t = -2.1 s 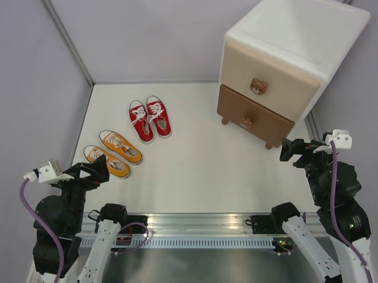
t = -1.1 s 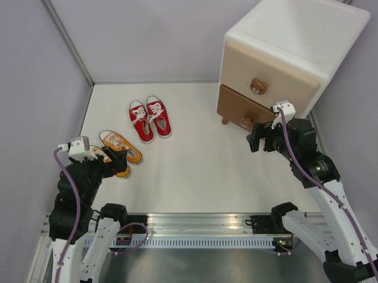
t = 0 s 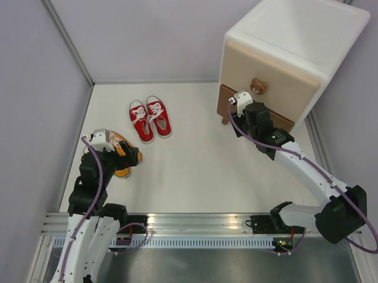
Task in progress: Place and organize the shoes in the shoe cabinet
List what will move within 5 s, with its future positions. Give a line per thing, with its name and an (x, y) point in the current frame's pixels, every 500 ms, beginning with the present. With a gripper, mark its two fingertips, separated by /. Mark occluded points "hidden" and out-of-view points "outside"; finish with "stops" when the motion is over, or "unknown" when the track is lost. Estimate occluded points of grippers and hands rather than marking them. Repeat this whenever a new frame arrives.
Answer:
brown-front drawer: (255, 116) (255, 116) (254, 118) (249, 122) (241, 133) (235, 140) stops
robot's left gripper: (117, 151)/(137, 148) (117, 151)/(137, 148) (117, 151)/(137, 148) (117, 151)/(137, 148) (117, 151)/(137, 148) (117, 151)/(137, 148) (117, 151)/(137, 148) (117, 151)/(137, 148) (119, 152)/(139, 148) (128, 138)/(146, 132) (147, 123)/(158, 119)
robot's right gripper: (237, 125)/(250, 118) (238, 123)/(247, 118) (240, 122)/(242, 120) (230, 132)/(232, 130) (212, 150)/(213, 148) (201, 165)/(202, 164) (198, 166)/(200, 164) (181, 170)/(196, 159) (184, 155)/(206, 141) (212, 130)/(236, 123) (218, 132)/(242, 124)

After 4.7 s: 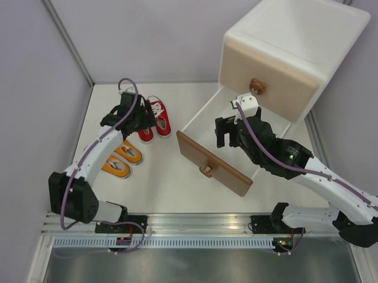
red sneaker: (159, 117) (159, 117) (159, 116) (161, 107) (167, 87) (194, 91) (222, 108) (229, 119) (226, 126) (228, 131) (238, 136)
robot's left gripper: (138, 127)/(154, 122) (151, 122)/(159, 120) (156, 128)/(161, 126) (157, 123)/(157, 123) (158, 100)/(158, 100) (180, 102)/(180, 102) (208, 121)/(208, 121) (218, 129)/(218, 129) (211, 140)/(211, 140) (208, 144)/(208, 144) (224, 143)/(224, 143)
robot's right gripper: (217, 130)/(241, 123) (219, 133)/(242, 125) (220, 136)/(243, 127) (225, 135)/(248, 126) (234, 135)/(258, 126) (242, 134)/(266, 126) (248, 135)/(271, 127) (255, 136)/(279, 128) stops

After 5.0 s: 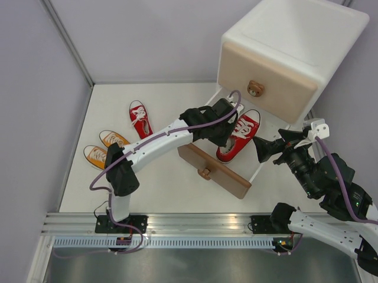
red sneaker: (239, 136) (243, 143) stops
robot's left gripper: (225, 143)/(225, 143) (231, 150)/(231, 150) (232, 151)/(233, 152) (227, 144)/(242, 152) (224, 125)/(243, 135) (171, 107)/(191, 108) (133, 122)/(151, 116) (132, 131)/(145, 125) (135, 133)/(145, 129) (134, 134)/(141, 130) (130, 132)/(137, 129)
robot's right gripper: (254, 136)/(278, 129) (254, 136)/(278, 129) (254, 136)/(278, 130) (250, 134)/(275, 127) (232, 123)/(258, 114) (220, 115)/(245, 106) (215, 120)/(239, 110) (217, 125)/(240, 113) (216, 126)/(239, 115) stops

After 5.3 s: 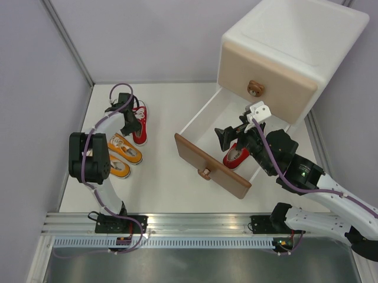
red sneaker: (139, 123) (139, 123) (139, 123) (139, 123) (140, 118) (147, 100) (174, 91) (200, 105) (223, 120) (227, 124) (227, 125)
robot's left gripper: (129, 134)/(135, 131) (128, 134)/(136, 129) (129, 135)/(140, 131) (132, 136)/(134, 136) (131, 132)/(131, 132) (136, 108)/(136, 108) (157, 100)/(157, 100) (184, 111)/(184, 111) (206, 119)/(206, 119) (212, 122)/(212, 122) (211, 122)/(211, 122)
robot's right gripper: (216, 128)/(239, 116) (218, 129)/(241, 118) (217, 130)/(240, 119) (217, 131)/(240, 119) (218, 132)/(241, 120) (222, 131)/(245, 120) (228, 130)/(251, 119) (240, 129)/(264, 119) (246, 129)/(271, 119) (238, 127)/(263, 116) (225, 124)/(250, 113)

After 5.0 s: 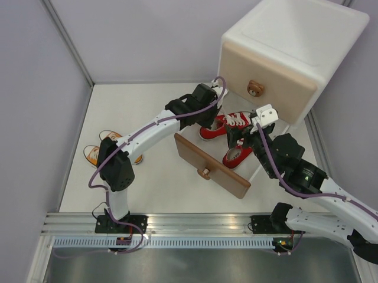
robot's left gripper: (212, 122)/(212, 122) (211, 118)/(211, 118) (213, 119)/(213, 119) (213, 128)/(213, 128) (213, 129)/(213, 129) (211, 131)/(211, 131) (211, 133)/(211, 133) (212, 132)/(212, 133) (208, 127)/(221, 134) (204, 114)/(223, 123) (186, 109)/(208, 115)
robot's right gripper: (226, 124)/(251, 113) (224, 122)/(248, 111) (226, 121)/(251, 111) (229, 120)/(254, 111) (231, 120)/(257, 110) (232, 120)/(258, 110) (233, 120)/(259, 110) (234, 120)/(260, 110) (237, 120)/(263, 111) (235, 123)/(260, 113) (228, 129)/(251, 118)

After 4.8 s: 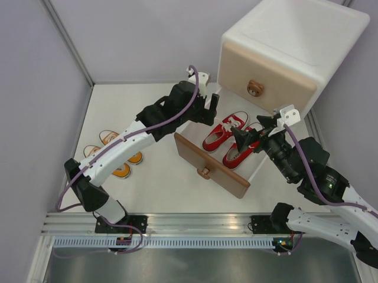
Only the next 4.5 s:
brown-front drawer: (232, 143) (232, 143) (232, 143) (232, 143) (235, 139) (242, 133) (243, 131) (243, 131) (247, 126) (251, 120)
red sneaker: (243, 146) (243, 146) (243, 146) (243, 145) (249, 140) (257, 130) (259, 127) (259, 127) (265, 122) (271, 117)
red sneaker: (225, 131) (225, 131) (225, 131) (225, 131) (230, 127) (240, 117) (243, 114) (243, 114) (247, 110) (252, 105)
robot's left gripper: (194, 106)/(215, 113) (161, 120)/(183, 123) (136, 139)/(157, 137) (133, 148)/(153, 147) (132, 135)/(153, 136) (128, 138)/(150, 138) stops
robot's right gripper: (232, 127)/(256, 116) (216, 139)/(237, 124) (207, 162)/(222, 144) (207, 165)/(223, 149) (218, 156)/(237, 142) (234, 139)/(257, 129) (227, 135)/(250, 124) (206, 152)/(223, 138) (223, 141)/(243, 130) (236, 129)/(258, 122)

